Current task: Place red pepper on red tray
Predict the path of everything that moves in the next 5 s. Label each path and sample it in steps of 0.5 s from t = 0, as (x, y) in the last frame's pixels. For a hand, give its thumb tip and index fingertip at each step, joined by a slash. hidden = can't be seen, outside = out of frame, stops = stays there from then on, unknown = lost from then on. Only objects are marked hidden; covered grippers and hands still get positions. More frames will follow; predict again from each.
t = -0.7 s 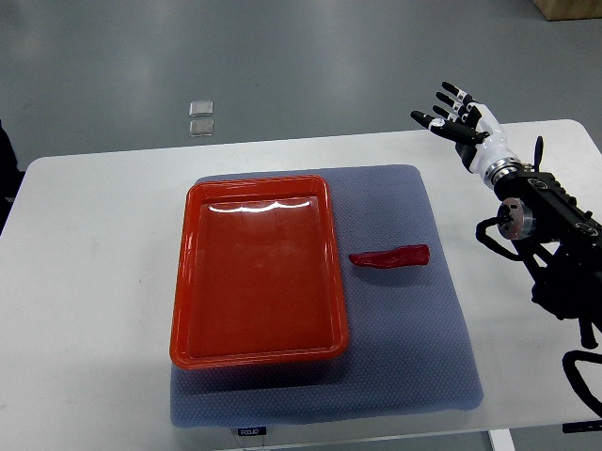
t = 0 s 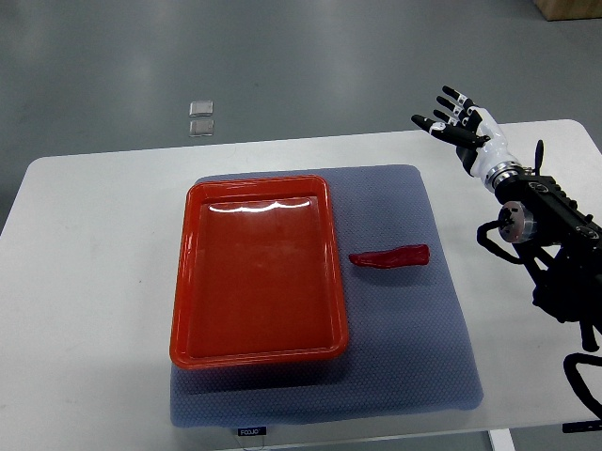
red pepper: (390, 256) (390, 256) (390, 256) (390, 256) (390, 256) (390, 256) (390, 256) (394, 258) (380, 225) (325, 223) (254, 257)
white and black robot hand: (414, 118)/(445, 88) (416, 115)/(447, 85) (407, 117)/(433, 77) (395, 164)/(392, 106) (410, 242)/(370, 184) (422, 272)/(376, 227) (416, 274)/(380, 243) (417, 266)/(391, 246) (399, 233)/(379, 215) (345, 229)/(324, 212) (275, 258)/(252, 244)

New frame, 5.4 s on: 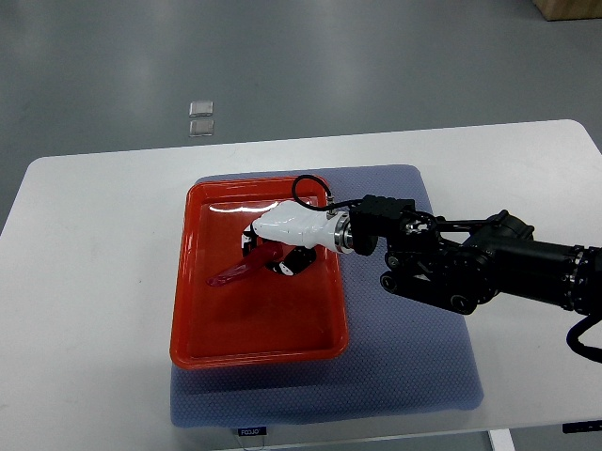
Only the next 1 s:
white and black robot hand: (268, 265)/(245, 252) (287, 213)/(254, 164) (350, 138)/(365, 95)

